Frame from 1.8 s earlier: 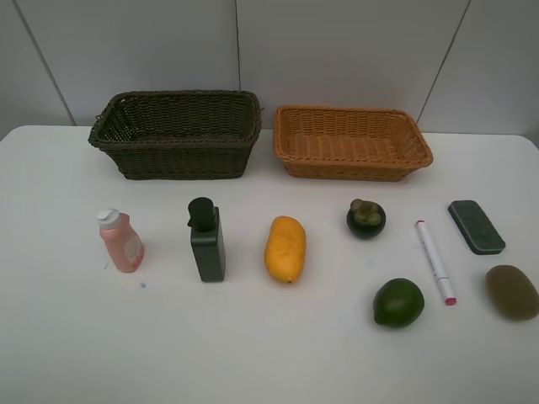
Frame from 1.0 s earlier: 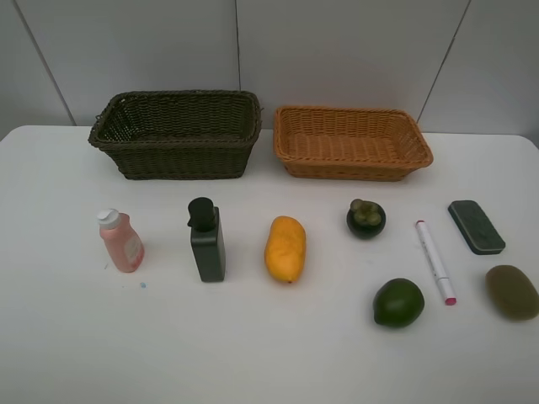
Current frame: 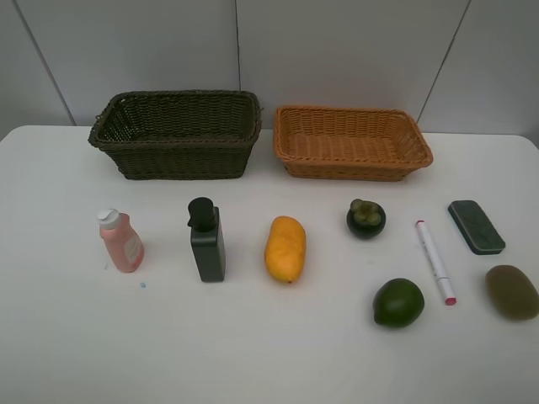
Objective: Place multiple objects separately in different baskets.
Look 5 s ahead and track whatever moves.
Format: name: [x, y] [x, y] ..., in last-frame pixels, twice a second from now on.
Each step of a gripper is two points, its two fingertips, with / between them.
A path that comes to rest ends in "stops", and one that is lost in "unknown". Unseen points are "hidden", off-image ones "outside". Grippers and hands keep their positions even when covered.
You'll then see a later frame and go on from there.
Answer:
black and blue board eraser: [476, 226] [476, 226] [476, 226] [476, 226] [476, 226] [476, 226] [476, 226] [476, 226] [478, 226] [479, 226] [486, 204]
black robot gripper: outside outside outside [504, 182]/[537, 176] [489, 200]/[530, 194] [474, 221]/[520, 213] [466, 234]/[511, 226] [459, 240]/[505, 232] [464, 240]/[497, 233] [467, 240]/[494, 233] [472, 218]/[501, 212]

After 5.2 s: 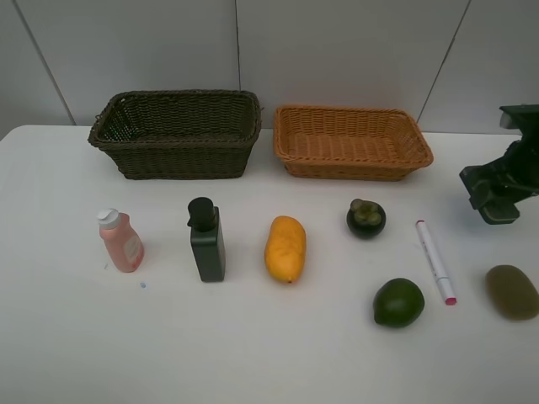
black and blue board eraser: [489, 194] [450, 157] [360, 111] [269, 65] [202, 52] [194, 78] [199, 102] [186, 126] [175, 140] [168, 141] [168, 141]
black robot gripper: [475, 208]/[504, 202] [436, 172]/[466, 165] [348, 129]/[375, 120] [260, 85]/[284, 75] [194, 73]/[216, 64] [186, 98]/[207, 89] [191, 122]/[212, 113] [188, 123]/[206, 124] [185, 112]/[202, 117] [184, 88]/[201, 92] [225, 105]/[250, 103]

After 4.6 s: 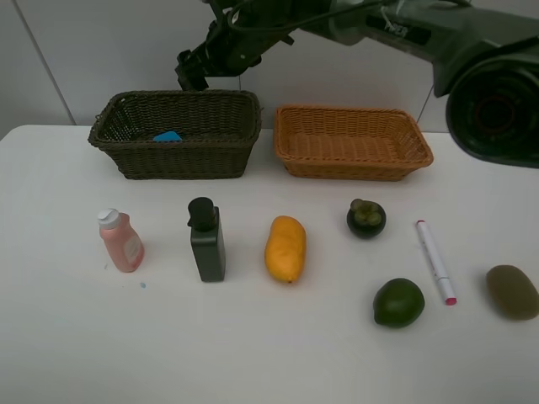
dark round mangosteen: [366, 219] [366, 219] [366, 219] [366, 219] [366, 219] [366, 219] [366, 219] [366, 219] [366, 216] [372, 194] [380, 166]
black robot gripper: [184, 85]/[200, 89] [230, 108]/[257, 104] [277, 132]/[313, 120] [323, 155]/[370, 135] [338, 198]/[385, 180] [342, 216]/[388, 198] [342, 228]/[385, 211] [345, 233]/[384, 216] [348, 233]/[385, 217] [352, 210]/[391, 194] [358, 182]/[399, 165]

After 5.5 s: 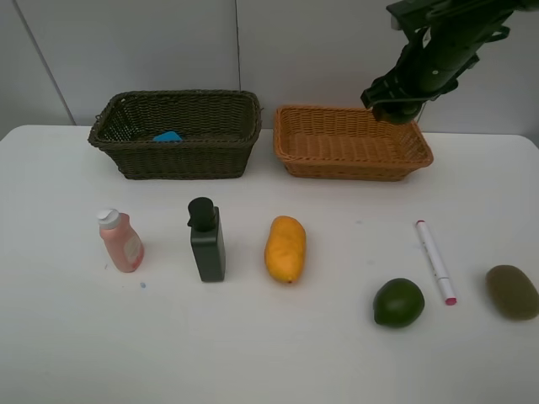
dark round mangosteen: [400, 105] [395, 110] [390, 115] [382, 121] [366, 135] [359, 140] stops
black robot gripper: [378, 120]/[419, 104] [375, 123]/[413, 109] [372, 127]/[407, 115] [368, 130]/[402, 119] [366, 131]/[406, 119] [375, 128]/[420, 117] [393, 158]/[442, 146] [403, 201]/[456, 190] [403, 239]/[456, 229] [397, 255]/[447, 247] [393, 254]/[441, 248]

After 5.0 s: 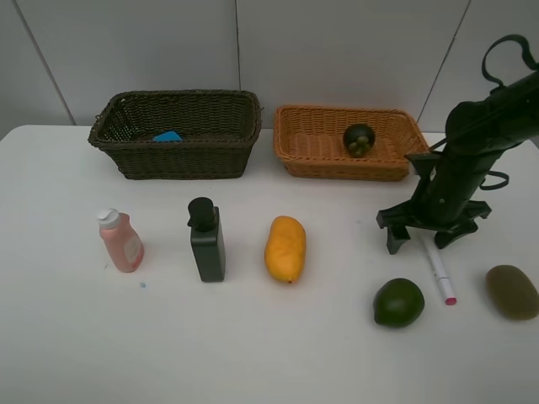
white marker with pink ends: [435, 262] [437, 262] [438, 263] [424, 237] [390, 176] [357, 115] [286, 70] [229, 65] [211, 80] [207, 90] [205, 91]
black robot gripper: [392, 253]/[440, 247] [403, 251]/[437, 246] [413, 249]/[434, 244] [404, 221]/[418, 216] [371, 160]/[387, 155] [339, 99]/[355, 94] [271, 55]/[287, 52] [217, 54]/[231, 55] [201, 74]/[214, 76] [198, 87]/[211, 90] [195, 83]/[208, 90]

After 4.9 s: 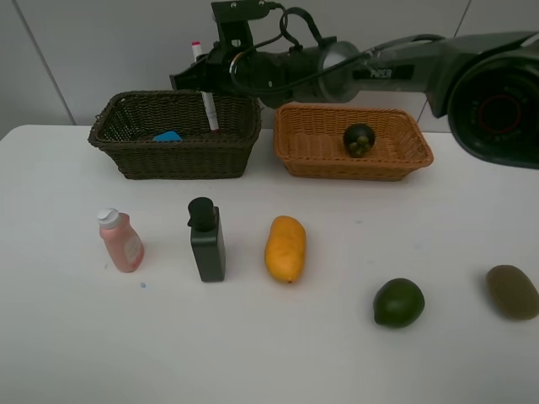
white marker with pink ends: [205, 88] [205, 111] [199, 139] [200, 146] stops
black robot gripper: [197, 87]/[211, 89] [184, 66]/[193, 93] [181, 66]/[190, 94] [184, 49]/[195, 82] [242, 69]/[265, 94] [329, 113]/[370, 122] [417, 156]/[474, 150] [465, 203]/[525, 193] [487, 253]/[537, 246] [503, 273]/[537, 267] [503, 290]/[537, 283]

